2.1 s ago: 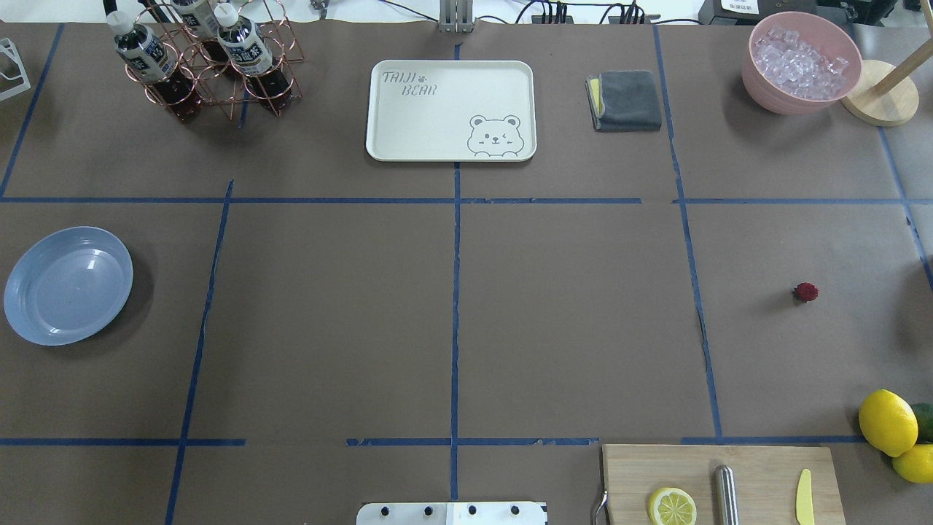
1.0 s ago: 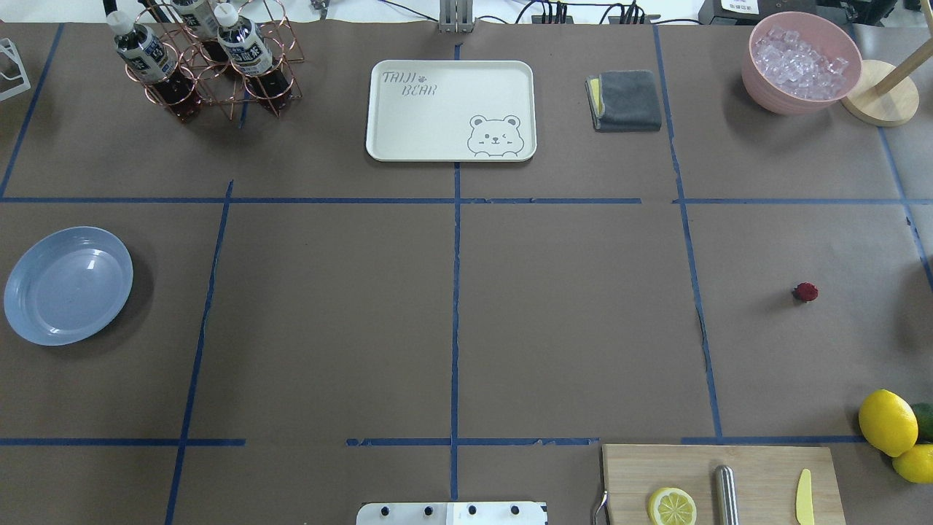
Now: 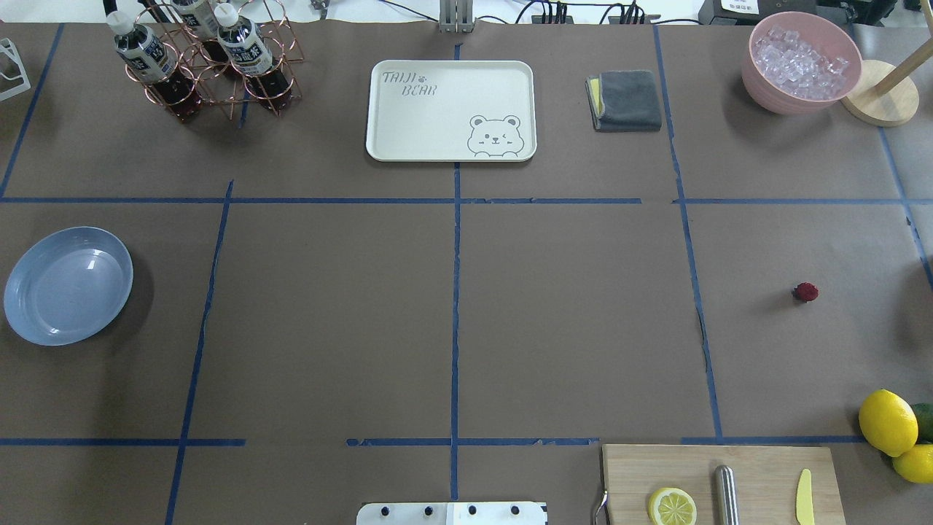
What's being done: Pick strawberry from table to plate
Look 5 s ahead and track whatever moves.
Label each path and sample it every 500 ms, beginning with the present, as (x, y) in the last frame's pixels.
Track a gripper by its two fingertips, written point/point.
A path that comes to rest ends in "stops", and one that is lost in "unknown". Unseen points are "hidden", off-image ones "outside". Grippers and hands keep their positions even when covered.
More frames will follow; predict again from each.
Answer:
blue plate: (68, 286) (68, 286) (68, 286) (86, 280) (135, 263) (202, 252) (322, 262) (452, 308) stops
robot's left gripper: outside outside/(16, 275) (10, 275)/(43, 284) (29, 282)/(38, 285) (60, 269)/(62, 270) (158, 250)/(160, 250) (336, 294)/(339, 293) (393, 318)/(396, 318) (396, 321)/(399, 320) stops

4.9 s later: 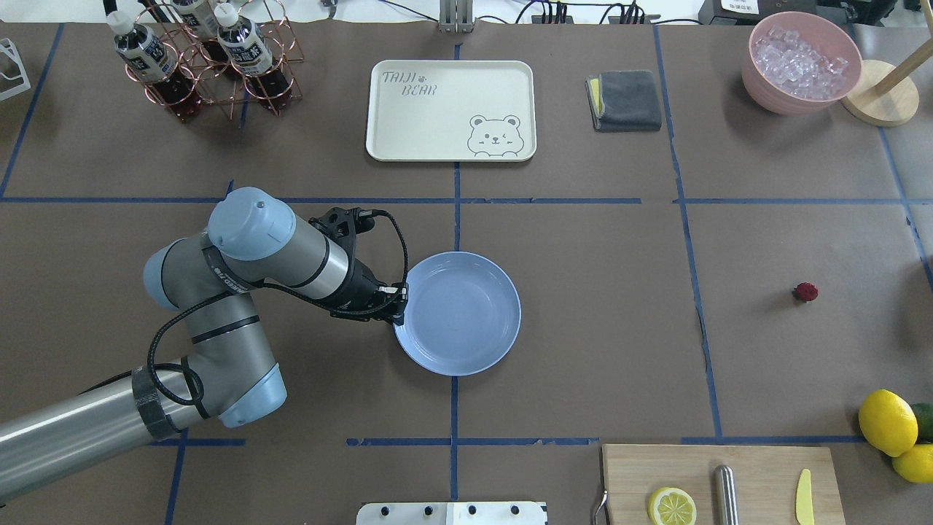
red strawberry: (805, 293) (805, 293) (805, 293) (805, 293) (805, 293) (805, 293) (804, 293) (802, 293) (784, 291) (720, 287) (581, 292)
robot's left gripper: (401, 322)/(404, 322) (392, 323)/(416, 318) (386, 319)/(430, 309) (382, 314)/(427, 302) (379, 309)/(424, 296) (378, 307)/(424, 294) (377, 305)/(423, 291) (376, 304)/(422, 291) (377, 304)/(422, 291) (373, 299)/(418, 285) (318, 273)/(363, 257)
robot's right gripper: outside outside outside (858, 297)/(909, 296) (806, 293)/(856, 289) (792, 286)/(841, 282) (785, 295)/(831, 289) (781, 295)/(817, 290) (777, 289)/(794, 287) (651, 291)/(669, 294) (508, 299)/(527, 305)

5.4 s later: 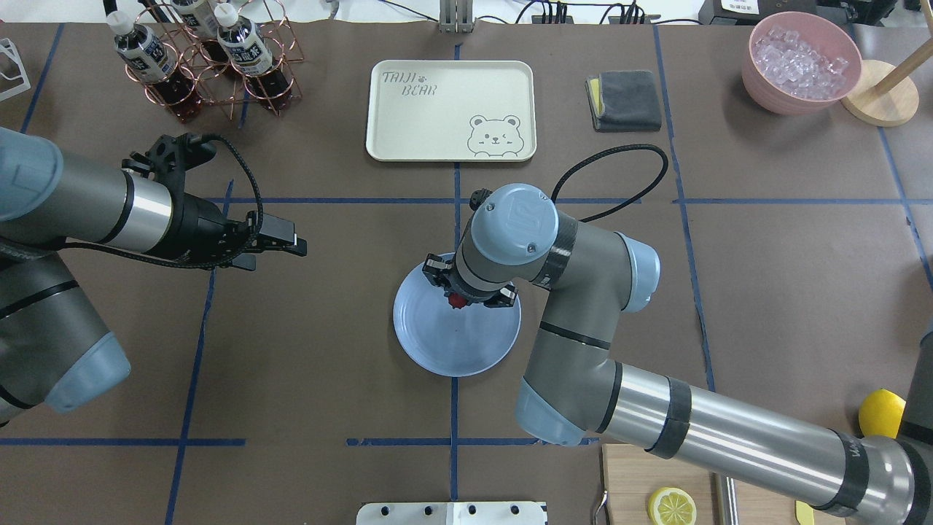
red strawberry: (458, 298) (456, 309) (457, 315) stops
robot's left gripper: (261, 264)/(307, 250) (256, 265)/(302, 252) (258, 265)/(304, 252) (259, 266)/(305, 254) (259, 267)/(305, 254) (243, 265)/(289, 257) (150, 243)/(194, 251) (11, 222)/(55, 246) outside outside outside
robot's right gripper: (450, 294)/(468, 301) (444, 309)/(463, 316) (448, 312)/(466, 319) (452, 313)/(471, 320) (443, 309)/(481, 323) (467, 288)/(520, 308) (640, 290)/(697, 299) (833, 272)/(888, 267) outside outside outside

